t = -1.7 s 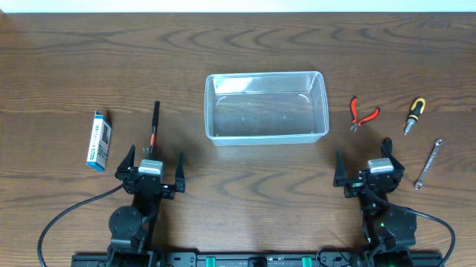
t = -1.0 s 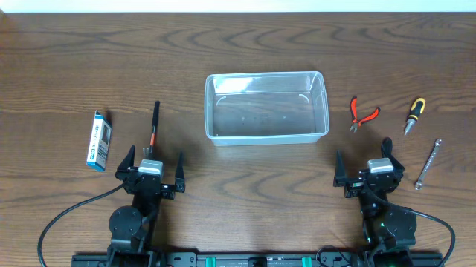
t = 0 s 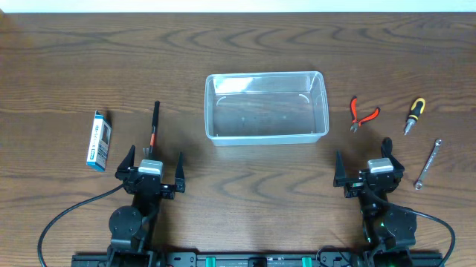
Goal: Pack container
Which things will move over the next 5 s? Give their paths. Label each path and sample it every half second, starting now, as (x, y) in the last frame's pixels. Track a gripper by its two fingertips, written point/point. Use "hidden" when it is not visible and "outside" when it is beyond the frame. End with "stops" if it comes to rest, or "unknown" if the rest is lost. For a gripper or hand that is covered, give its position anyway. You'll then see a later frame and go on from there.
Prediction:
robot's left gripper: (139, 147)/(179, 154) (138, 147)/(178, 152) (133, 158)/(173, 159) (135, 162)/(175, 162) (136, 163)/(175, 163) (136, 165)/(175, 165) (136, 166)/(175, 166) stops
robot's right gripper: (337, 152)/(379, 146) (336, 151)/(373, 149) (351, 133)/(394, 136) (385, 89)/(423, 108) (371, 107)/(401, 126) (360, 108)/(390, 125) (355, 108)/(383, 125) (357, 109)/(384, 129) (359, 110)/(386, 130) stops

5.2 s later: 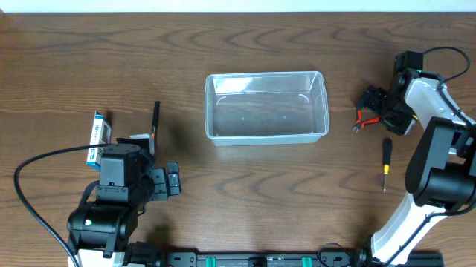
red-handled pliers: (366, 116) (366, 116) (366, 116) (366, 116) (367, 116) (366, 117) (366, 118) (347, 94) (306, 85) (274, 110) (274, 116)
robot's right gripper: (361, 109)/(388, 128) (352, 103)/(381, 117) (350, 107)/(382, 115) (347, 111)/(379, 116) (343, 109)/(375, 112) (353, 112)/(363, 113) (357, 112)/(357, 113) (355, 92)/(355, 92) (280, 92)/(280, 92) (270, 124)/(273, 119) (273, 96)/(286, 83)

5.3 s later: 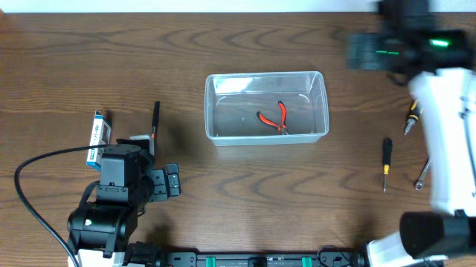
thin black-handled screwdriver: (387, 162) (387, 162) (387, 162) (387, 162) (387, 162) (386, 163) (383, 162) (380, 155) hidden hidden (272, 129)
robot's right gripper: (356, 54)/(400, 56) (401, 124)/(442, 148) (379, 145)/(416, 160) (369, 148)/(403, 158) (369, 150)/(396, 158) (376, 152)/(389, 156) (380, 154)/(385, 155) (378, 152)/(382, 154) (347, 91)/(352, 90) (267, 111)/(269, 106) (262, 132)/(265, 120)

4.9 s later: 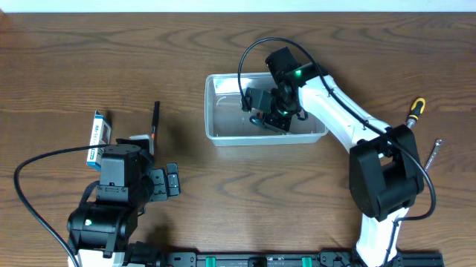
stubby yellow and black screwdriver: (415, 115) (415, 115) hidden (415, 115) (415, 115) (415, 115) (414, 112) (407, 97) (400, 83) (372, 76) (263, 98)
robot's right gripper: (263, 130)/(265, 122) (263, 104)/(277, 84) (398, 46)/(438, 63) (408, 97)/(440, 117) (394, 107)/(426, 122) (390, 111)/(421, 125) (405, 121)/(417, 127) (408, 122)/(413, 125) (407, 123)/(412, 125) (364, 67)/(370, 65) (266, 105)/(267, 99)

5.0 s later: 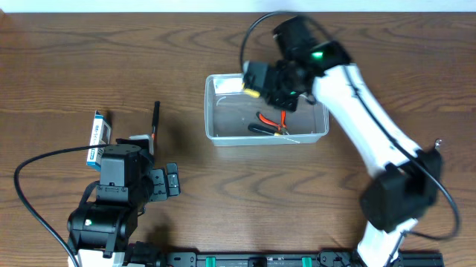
stubby yellow and black screwdriver: (263, 96) (256, 118) stops
silver wrench: (428, 164) (428, 164) (428, 164) (428, 164) (428, 164) (428, 164) (428, 164) (428, 164) (428, 164) (425, 162) (412, 131)
robot's right gripper: (267, 103)/(269, 97) (264, 124)/(265, 118) (270, 105)/(287, 75) (427, 86)/(474, 106) (441, 148)/outside (428, 151)/(460, 179) (423, 146)/(453, 169) (421, 145)/(449, 166) (428, 151)/(440, 160) (432, 154)/(433, 155) (416, 116)/(417, 116)

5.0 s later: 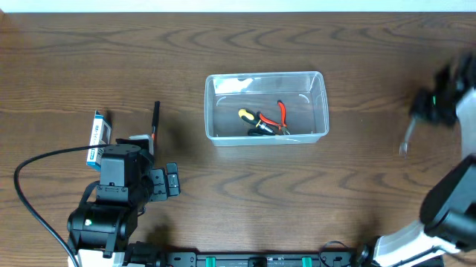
silver wrench: (411, 128) (311, 86) (276, 107) (278, 119) (274, 112) stops
robot's left gripper: (134, 170)/(174, 170) (134, 170)/(174, 170) (134, 170)/(174, 170) (134, 170)/(174, 170) (129, 169)/(171, 168) (108, 141)/(149, 140) (123, 145)/(158, 150) (132, 155)/(164, 160) (138, 156)/(164, 160) (145, 158)/(155, 159) (148, 158)/(151, 158)
robot's right gripper: (415, 105)/(416, 105) (295, 67)/(296, 66) (266, 105)/(266, 104) (268, 113)/(271, 106) (269, 93)/(287, 67) (405, 42)/(455, 43) (432, 56)/(475, 70) stops

